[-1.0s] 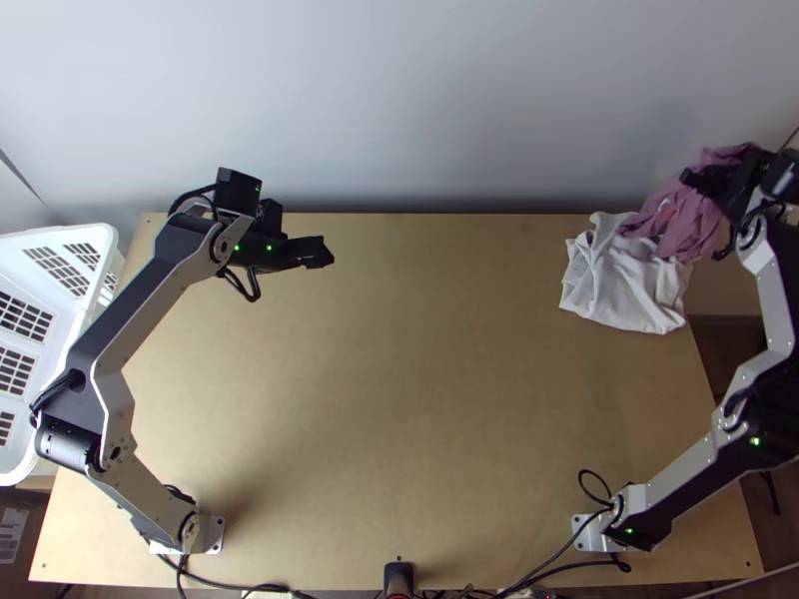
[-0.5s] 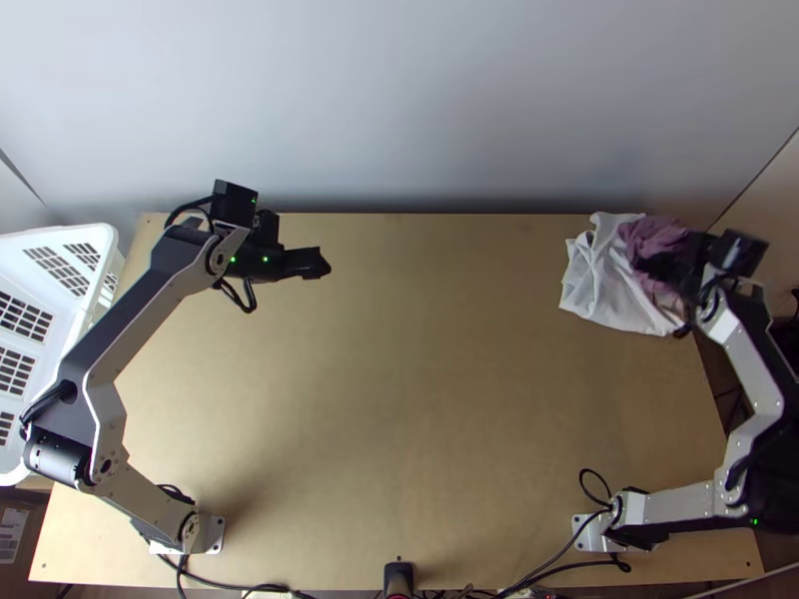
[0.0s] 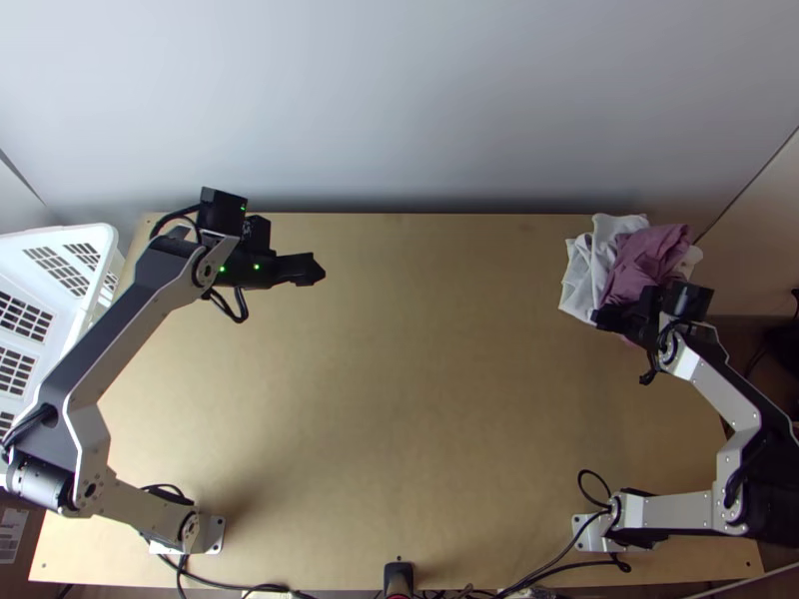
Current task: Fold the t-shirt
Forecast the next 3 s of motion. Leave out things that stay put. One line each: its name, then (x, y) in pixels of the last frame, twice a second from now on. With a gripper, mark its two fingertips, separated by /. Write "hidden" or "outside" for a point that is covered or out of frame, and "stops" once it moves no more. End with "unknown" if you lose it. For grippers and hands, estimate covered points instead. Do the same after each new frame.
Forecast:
robot's left gripper: (287, 278)/(324, 274) (266, 278)/(303, 274) (217, 308)/(255, 302) (180, 343)/(219, 337) (176, 342)/(214, 340) (181, 355)/(219, 358) (190, 364)/(227, 369)
robot's right gripper: (597, 308)/(624, 315) (603, 302)/(649, 307) (591, 313)/(641, 314) (582, 328)/(634, 323) (585, 330)/(639, 323) (583, 349)/(639, 337) (570, 361)/(622, 349)

